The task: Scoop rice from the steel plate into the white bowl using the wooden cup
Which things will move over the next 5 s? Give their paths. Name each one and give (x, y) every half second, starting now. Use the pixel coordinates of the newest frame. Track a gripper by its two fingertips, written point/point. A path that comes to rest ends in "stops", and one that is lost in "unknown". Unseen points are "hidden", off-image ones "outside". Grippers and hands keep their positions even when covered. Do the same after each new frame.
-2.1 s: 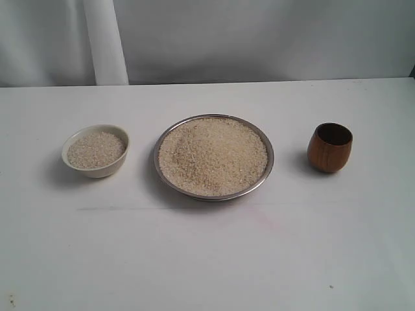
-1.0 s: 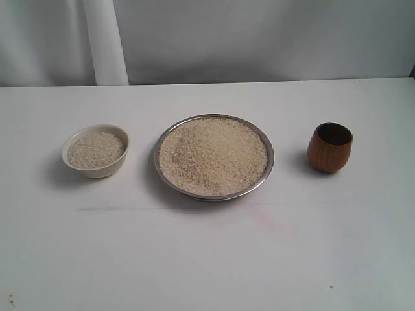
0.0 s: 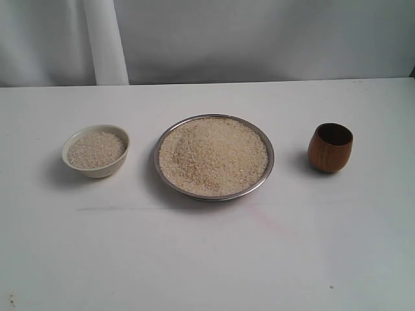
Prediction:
robot's right gripper: outside outside outside (346, 37)/(408, 22) (332, 66)/(394, 47) (312, 125)/(364, 104) (307, 152)/(355, 136) (304, 154)/(351, 139) (300, 145)/(344, 131) stops

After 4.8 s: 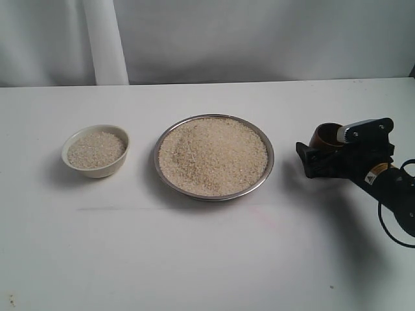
wooden cup: (330, 148) (331, 147) (325, 133) (314, 110) (300, 95) (277, 117) (253, 139) (242, 148) (240, 147) (236, 145) (234, 144)
robot's right gripper: (300, 144)/(345, 130) (300, 145)/(345, 131) (305, 144)/(338, 133) (303, 138)/(336, 123) (287, 90)/(313, 55) (270, 100)/(254, 62) (266, 135)/(243, 105) (249, 152)/(229, 122) (238, 161)/(221, 131) (231, 166)/(220, 133) (224, 169)/(223, 134)

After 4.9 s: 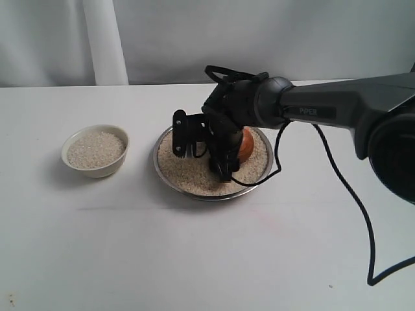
wooden cup: (233, 144) (234, 146) (229, 136) (217, 120) (184, 95) (141, 87) (122, 97) hidden (117, 105) (114, 98) (110, 93)
robot's right gripper: (225, 169)/(223, 135) (219, 164)/(227, 131) (211, 160)/(228, 131) (198, 121)/(222, 94) (155, 108)/(181, 77) (118, 89)/(141, 55) (101, 110)/(112, 71) (113, 127)/(107, 88) (117, 121)/(100, 84) (116, 112)/(89, 81) (116, 104)/(82, 78)

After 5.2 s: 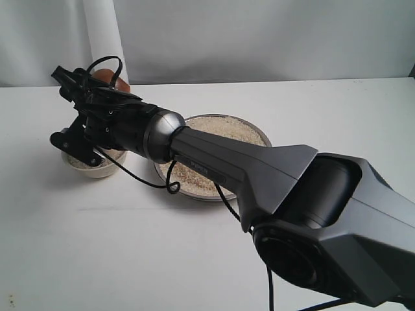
wooden cup: (109, 91) (113, 81) (118, 71) (149, 81) (198, 103) (248, 126) (242, 129) (237, 132) (230, 134) (224, 135) (222, 138)
robot's right gripper: (116, 103)/(80, 78) (111, 100)/(74, 77) (88, 108)/(78, 65) (159, 94)/(166, 52) (241, 115)/(234, 78) (251, 139)/(237, 109) (246, 144)/(231, 115) (240, 147)/(226, 118) (230, 153)/(219, 122) (222, 158)/(214, 126) (215, 161)/(215, 129)

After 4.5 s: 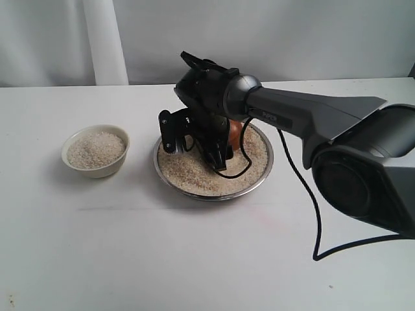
wooden cup: (224, 135) (222, 138) (219, 141) (217, 143) (216, 143) (211, 143) (208, 140) (194, 132) (160, 119) (144, 118) (134, 120)
robot's right gripper: (222, 158)/(214, 126) (215, 161)/(215, 129) (205, 162)/(211, 132) (200, 162)/(210, 136) (196, 163)/(206, 136) (194, 163)/(203, 137) (194, 163)/(203, 138) (175, 134)/(185, 107) (142, 127)/(153, 96) (144, 129)/(159, 97) (111, 131)/(122, 93)

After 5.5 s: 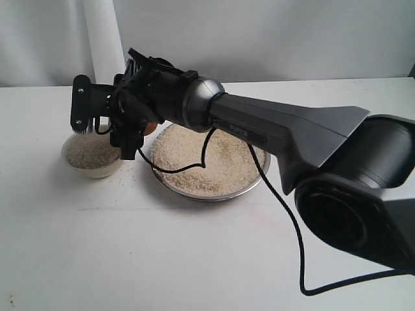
wooden cup: (134, 117) (134, 114) hidden (127, 110) (122, 105) (116, 99) (113, 94) (111, 88) (108, 98) (141, 96) (236, 97)
robot's right gripper: (123, 130)/(125, 91) (130, 130)/(125, 91) (127, 120)/(119, 81) (122, 121)/(107, 84) (121, 116)/(100, 82) (113, 109)/(84, 78) (114, 103)/(81, 76) (114, 96)/(79, 72) (110, 106)/(76, 81) (115, 102)/(113, 59) (229, 119)/(235, 84)

